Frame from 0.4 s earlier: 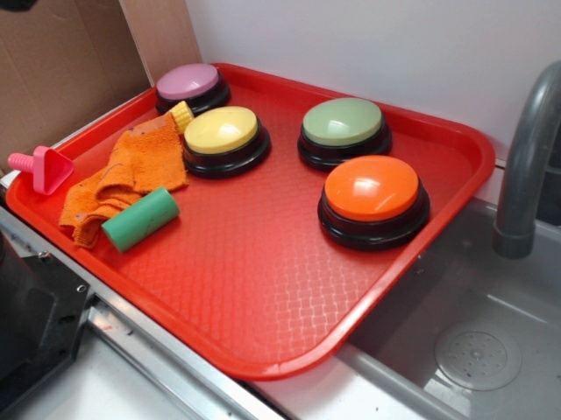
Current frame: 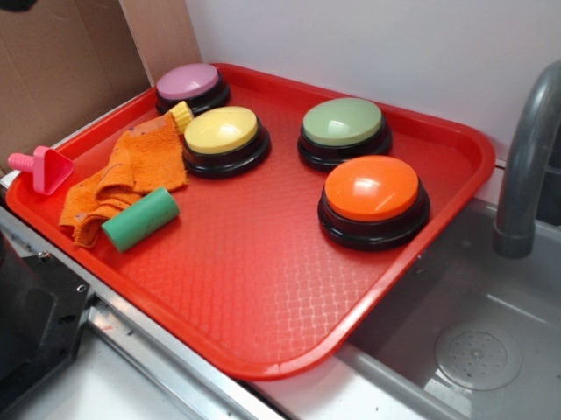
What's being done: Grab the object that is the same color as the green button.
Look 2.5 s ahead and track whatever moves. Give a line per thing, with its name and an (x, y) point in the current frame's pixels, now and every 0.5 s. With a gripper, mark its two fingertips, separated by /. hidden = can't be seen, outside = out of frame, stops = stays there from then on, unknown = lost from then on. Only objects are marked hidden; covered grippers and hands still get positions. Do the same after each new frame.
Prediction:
green cylinder: (141, 220) (141, 220) (141, 220) (135, 221) (135, 219) (136, 173)
robot's right gripper: outside/(28, 7) (63, 78)/(109, 105) (105, 165)/(152, 188) (132, 202)/(174, 221) (142, 209)/(175, 225) (146, 162)/(178, 175)

